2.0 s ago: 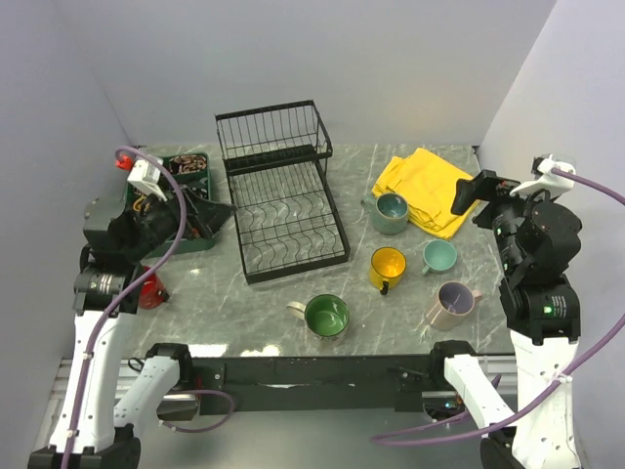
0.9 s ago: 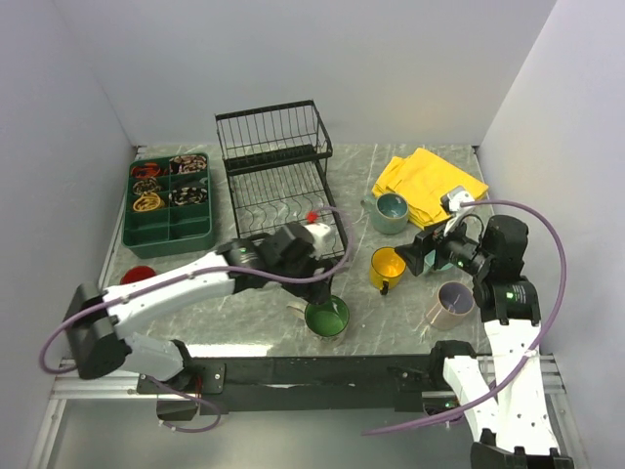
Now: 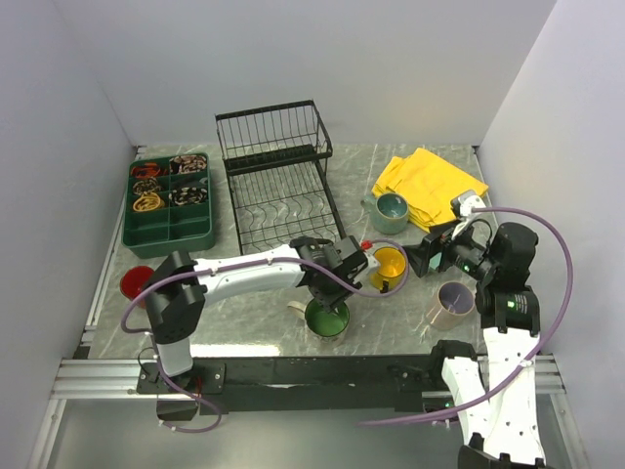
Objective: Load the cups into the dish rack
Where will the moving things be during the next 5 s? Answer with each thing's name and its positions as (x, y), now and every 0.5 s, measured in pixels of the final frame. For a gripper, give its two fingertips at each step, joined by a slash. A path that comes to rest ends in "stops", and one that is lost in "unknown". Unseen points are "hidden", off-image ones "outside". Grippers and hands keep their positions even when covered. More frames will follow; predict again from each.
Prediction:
cream floral mug with green interior: (325, 319) (334, 320) (322, 249) (326, 206) (332, 168) (335, 167) (334, 167) (334, 171) (331, 181) (314, 194) (301, 201)
robot's left gripper: (323, 299)/(331, 310) (324, 302)/(324, 303) (301, 242)/(302, 242) (312, 195)/(312, 195) (323, 181)/(323, 180) (327, 182)/(327, 182) (331, 178)/(331, 178) (328, 196)/(328, 183) (273, 236)/(279, 225) (255, 250)/(268, 240) (241, 256)/(255, 245)
robot's right gripper: (400, 245)/(427, 228) (400, 246)/(427, 228) (396, 247)/(419, 228) (355, 257)/(360, 234) (333, 217)/(331, 210) (332, 201)/(329, 202) (331, 199)/(330, 199) (334, 205)/(334, 205) (332, 212)/(333, 212) (319, 225)/(321, 223) (309, 234)/(312, 232)

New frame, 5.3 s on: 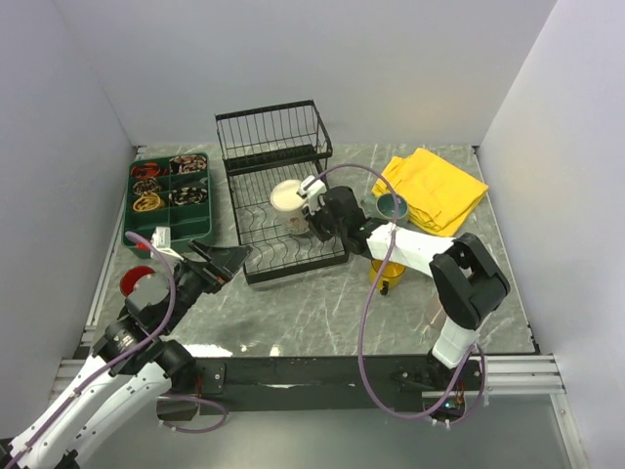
cream floral mug with green interior: (292, 206) (294, 196) (298, 188) (300, 181) stops
red mug: (145, 287) (145, 287) (145, 287) (145, 287) (145, 287) (145, 287) (145, 287) (145, 287) (154, 279) (177, 263) (253, 220)
robot's left gripper: (235, 258)/(249, 246) (236, 260)/(251, 248) (236, 264)/(250, 251) (234, 265)/(247, 252) (209, 261)/(231, 244) (163, 267)/(193, 244) (143, 272)/(165, 247) (149, 283)/(168, 262) (157, 275)/(158, 273) (176, 255)/(177, 253) (260, 215)/(261, 214)
robot's right gripper: (310, 225)/(312, 223) (304, 208)/(307, 205) (312, 204)/(319, 199) (312, 194)/(321, 188) (299, 202)/(321, 179) (333, 240)/(346, 211) (350, 247)/(362, 220) (351, 249)/(361, 222) (356, 245)/(367, 218) (356, 246)/(367, 219) (337, 251)/(339, 226)

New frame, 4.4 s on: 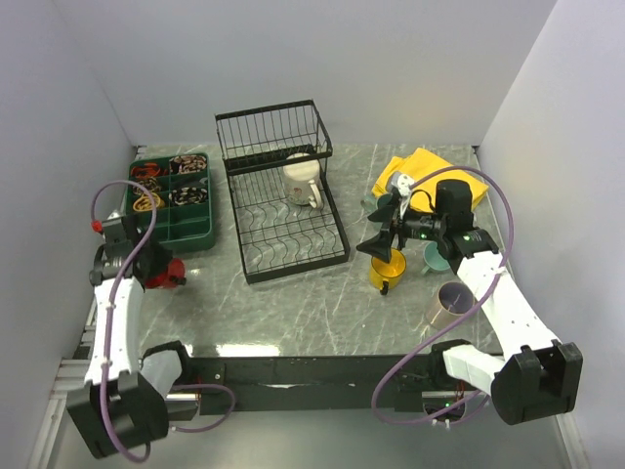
red mug: (162, 272) (238, 229) (292, 193) (310, 177) (311, 172) (315, 179) (322, 191) (313, 210) (303, 225) (302, 221) (304, 212)
robot's left gripper: (171, 258)/(172, 256) (250, 219)/(250, 218) (304, 179)/(305, 179) (319, 171)/(319, 171) (316, 166)/(317, 166) (315, 176)/(322, 174) (274, 206)/(288, 207) (229, 249)/(247, 245) (219, 259)/(238, 252) (218, 264)/(236, 257) (218, 266)/(236, 259)
robot's right gripper: (357, 246)/(367, 219) (340, 252)/(343, 225) (322, 227)/(327, 225) (314, 198)/(314, 204) (310, 200)/(309, 201) (315, 209)/(315, 210) (323, 217)/(324, 217) (316, 234)/(318, 233) (312, 247)/(314, 245) (313, 236)/(315, 234) (316, 227)/(318, 226)

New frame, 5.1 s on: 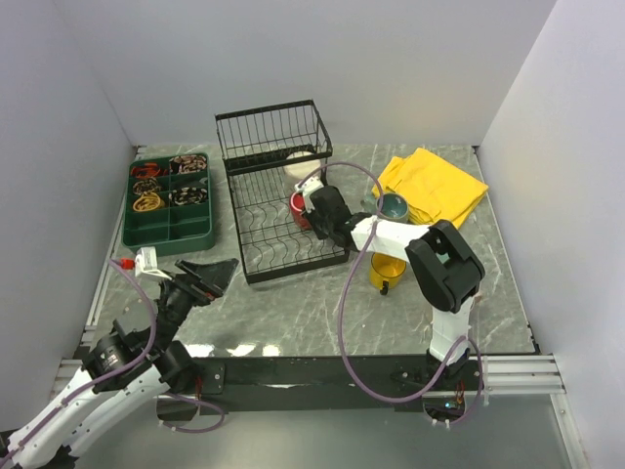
cream floral mug with green interior: (303, 178) (303, 176) (303, 176) (303, 176) (303, 176) (302, 174) (300, 169) stops
red mug: (305, 210) (306, 206) (307, 206) (307, 206) (307, 205) (306, 203) (304, 199) (303, 197) stops
robot's left gripper: (218, 267)/(235, 259) (217, 268)/(235, 259) (218, 268)/(235, 260) (216, 269)/(233, 261) (214, 270)/(230, 262) (214, 271)/(230, 262) (215, 271)/(231, 263) (215, 271)/(232, 263) (216, 272)/(233, 263) (218, 270)/(235, 262) (259, 267)/(282, 265)
robot's right gripper: (317, 225)/(319, 223) (318, 220)/(331, 212) (316, 220)/(336, 204) (311, 238)/(317, 222) (304, 232)/(305, 228) (310, 222)/(311, 219) (312, 212)/(314, 209) (314, 209)/(316, 204) (313, 207)/(317, 200) (310, 215)/(316, 200) (384, 224)/(405, 202)

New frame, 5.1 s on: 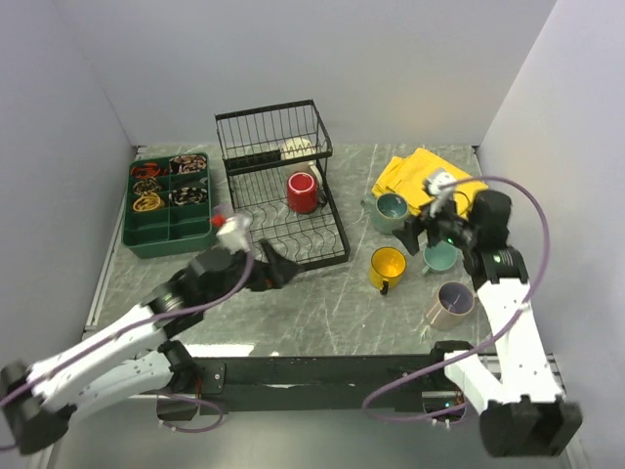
yellow mug with black handle: (387, 269) (387, 269) (387, 269) (387, 269) (388, 266) (375, 227) (362, 188) (365, 179) (358, 167) (327, 147) (329, 146)
robot's left gripper: (277, 268)/(300, 266) (356, 260)/(381, 262) (362, 268)/(387, 274) (366, 260)/(383, 263) (373, 258)/(373, 258) (353, 236)/(353, 236) (343, 190)/(343, 190) (347, 181)/(347, 181) (338, 168)/(338, 168) (307, 150)/(307, 150) (311, 147)/(311, 147)
robot's right gripper: (394, 230)/(418, 209) (407, 237)/(431, 222) (407, 236)/(432, 220) (407, 236)/(433, 220) (408, 236)/(433, 220) (403, 240)/(419, 221) (381, 241)/(380, 230) (376, 213)/(373, 206) (375, 198)/(372, 189) (366, 203)/(366, 182) (342, 194)/(333, 188)

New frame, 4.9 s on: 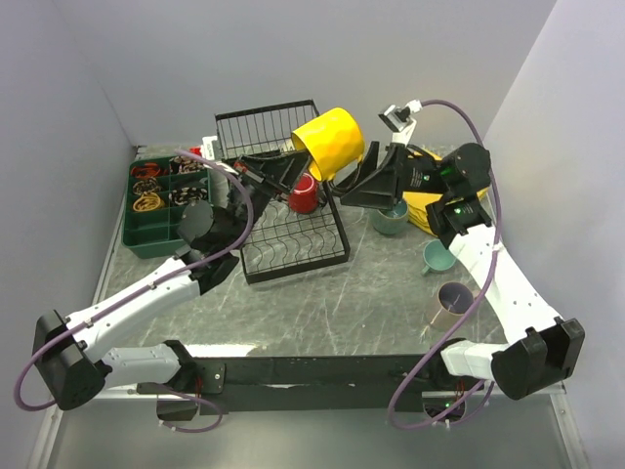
yellow mug with black handle: (328, 145) (335, 151) (343, 152) (343, 157) (341, 164) (305, 181) (274, 202) (259, 211) (256, 214) (251, 208) (252, 207)
robot's left gripper: (312, 149)/(312, 149) (317, 154)/(317, 154) (325, 154)/(325, 154) (327, 159)/(334, 162) (278, 209)/(293, 221) (219, 236)/(245, 236) (195, 249)/(220, 242) (187, 257)/(209, 247) (185, 259)/(206, 248) stops
robot's right gripper: (341, 197)/(332, 190) (344, 195)/(333, 190) (337, 185)/(335, 187) (338, 188)/(337, 189) (337, 194)/(336, 194) (311, 208)/(312, 207) (284, 229)/(285, 227) (273, 232)/(275, 229) (275, 229)/(277, 226) (267, 222)/(269, 219) (265, 228)/(274, 214)

